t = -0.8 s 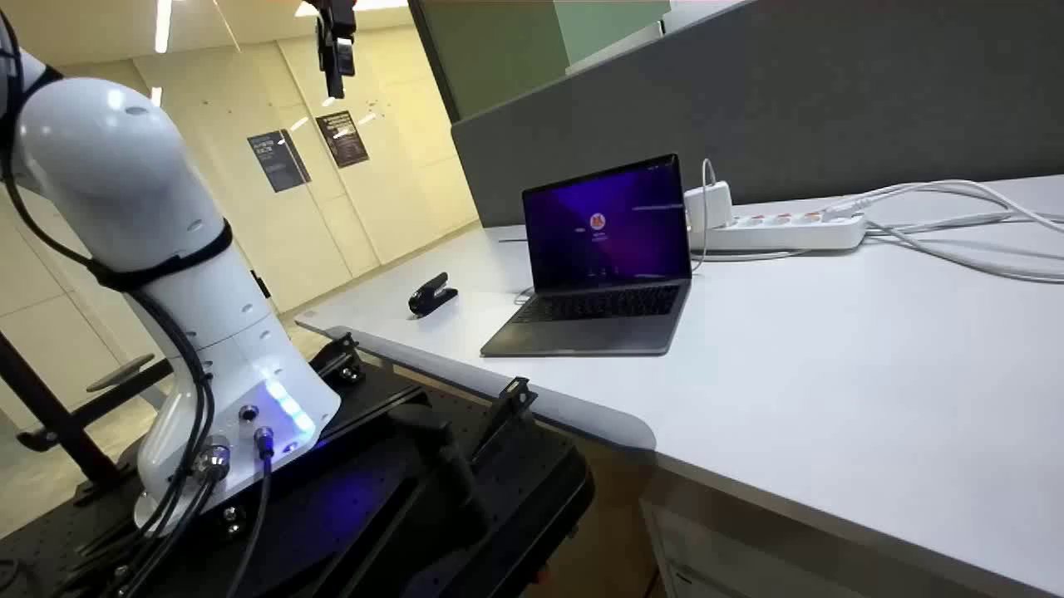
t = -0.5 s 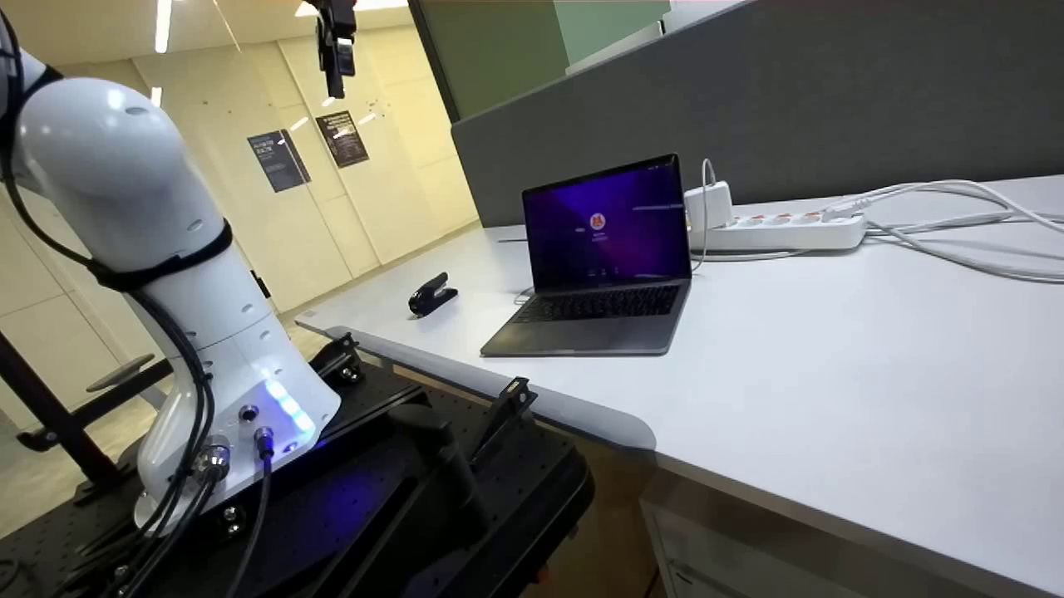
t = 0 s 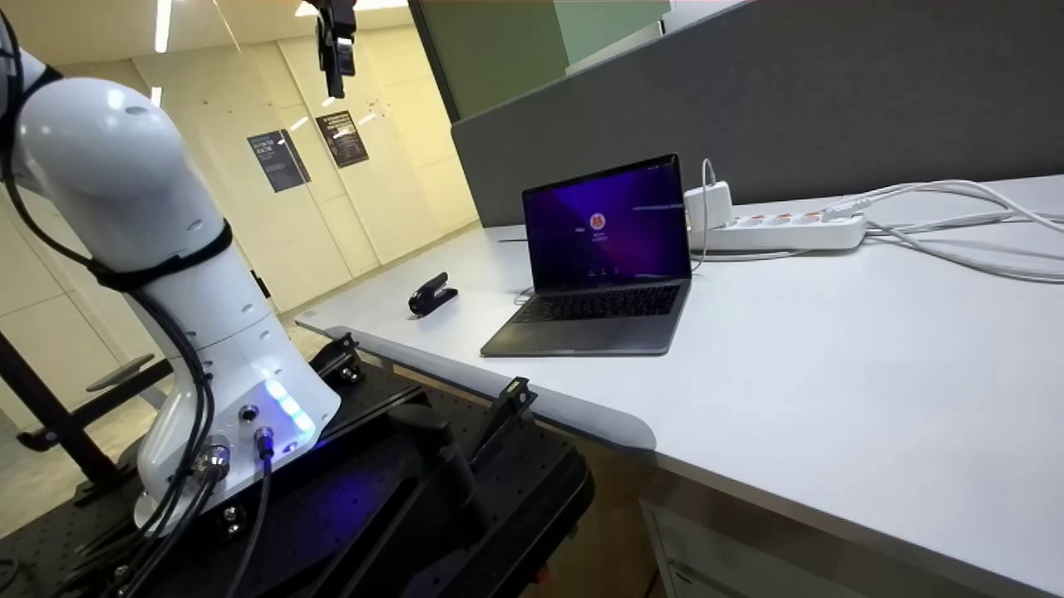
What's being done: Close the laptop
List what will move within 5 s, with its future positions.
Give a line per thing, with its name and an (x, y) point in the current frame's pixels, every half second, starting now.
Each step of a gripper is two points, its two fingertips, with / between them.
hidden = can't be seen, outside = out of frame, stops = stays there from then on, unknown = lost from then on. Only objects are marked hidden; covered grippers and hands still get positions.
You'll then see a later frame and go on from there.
gripper: (350, 76)/(339, 96) (388, 65)/(376, 91) (463, 62)/(432, 95) (502, 57)/(459, 94) (536, 59)/(495, 94) (568, 91)/(521, 110) (580, 105)/(531, 119) (604, 113)/(557, 129) (629, 139)/(585, 154) (623, 150)/(581, 164) (620, 160)/(577, 173)

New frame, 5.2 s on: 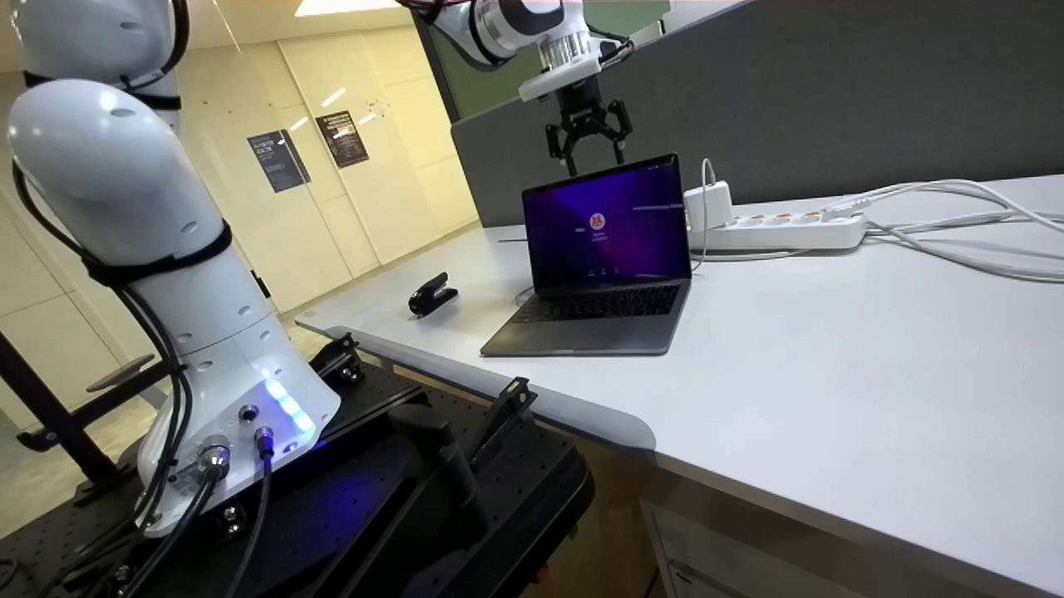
gray laptop: (595, 261) (595, 261) (593, 261) (590, 267) (587, 289) (587, 296) (587, 304) (586, 310) (585, 316) stops
gripper: (618, 163)/(575, 176) (615, 170)/(572, 181) (597, 175)/(553, 186) (568, 198)/(526, 206) (561, 234)/(521, 237) (574, 259)/(538, 260) (580, 256)/(540, 263) (602, 258)/(552, 278) (601, 285)/(551, 302) (594, 319)/(543, 332) (593, 334)/(541, 345)

